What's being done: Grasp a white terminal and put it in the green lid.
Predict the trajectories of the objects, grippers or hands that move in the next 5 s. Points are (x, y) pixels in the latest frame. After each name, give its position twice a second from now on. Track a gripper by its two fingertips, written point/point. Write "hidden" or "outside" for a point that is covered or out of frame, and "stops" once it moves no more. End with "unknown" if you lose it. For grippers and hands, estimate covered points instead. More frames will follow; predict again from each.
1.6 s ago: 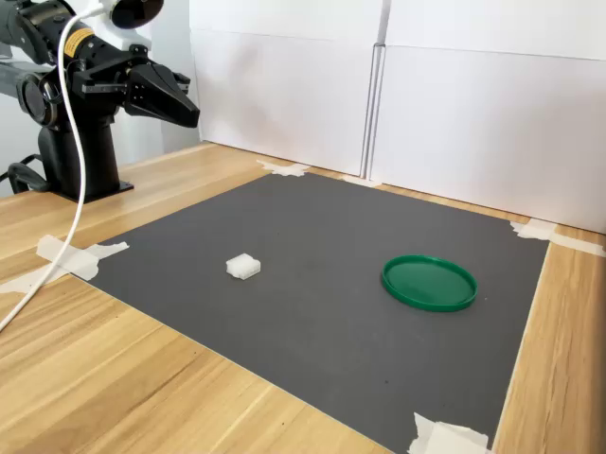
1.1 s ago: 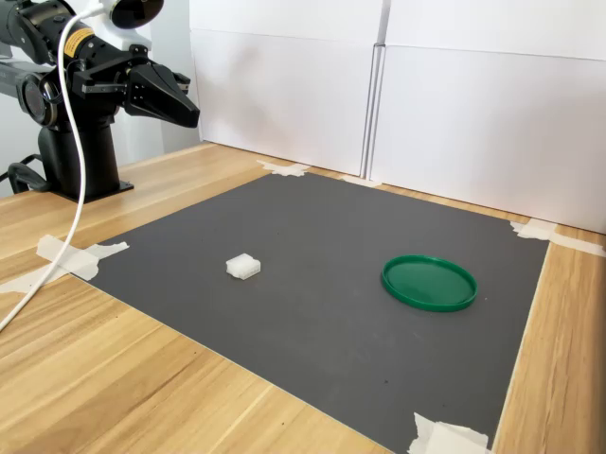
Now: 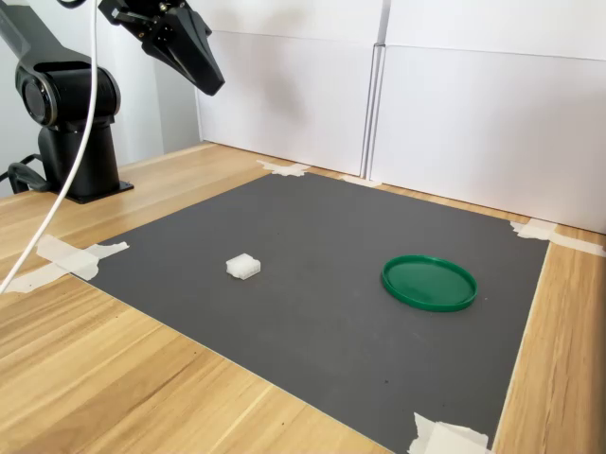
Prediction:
gripper: (215, 92)/(215, 92) (222, 112)/(222, 112) (219, 131)/(219, 131) (194, 150)/(194, 151) (192, 141)/(202, 150) (213, 131)/(229, 145) (230, 173)/(242, 193) (226, 214)/(250, 237) (221, 229)/(243, 260) (226, 237)/(252, 267) (226, 240)/(252, 273)

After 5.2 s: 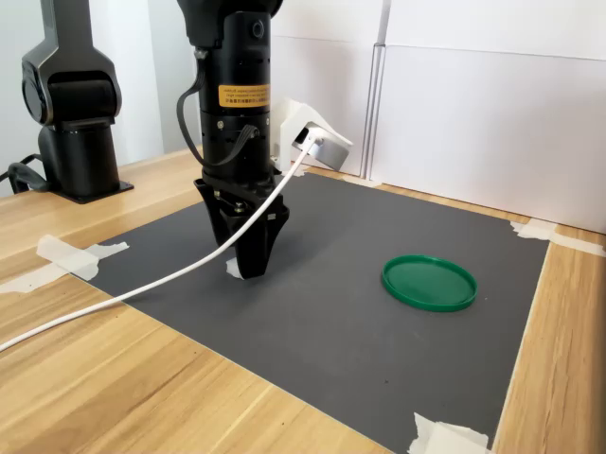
white terminal block: (243, 266) (243, 266) (242, 265) (268, 215) (304, 179) (384, 198) (429, 234) (423, 272) stops
gripper: (227, 242)/(252, 275) (227, 246)/(250, 279) (233, 252)/(245, 273) (235, 251)/(243, 265) (294, 154)/(305, 162) (398, 143)/(416, 148) (408, 233)/(424, 246) (407, 261)/(422, 276) (407, 239)/(440, 269) (419, 141)/(442, 140) (306, 51)/(306, 51)

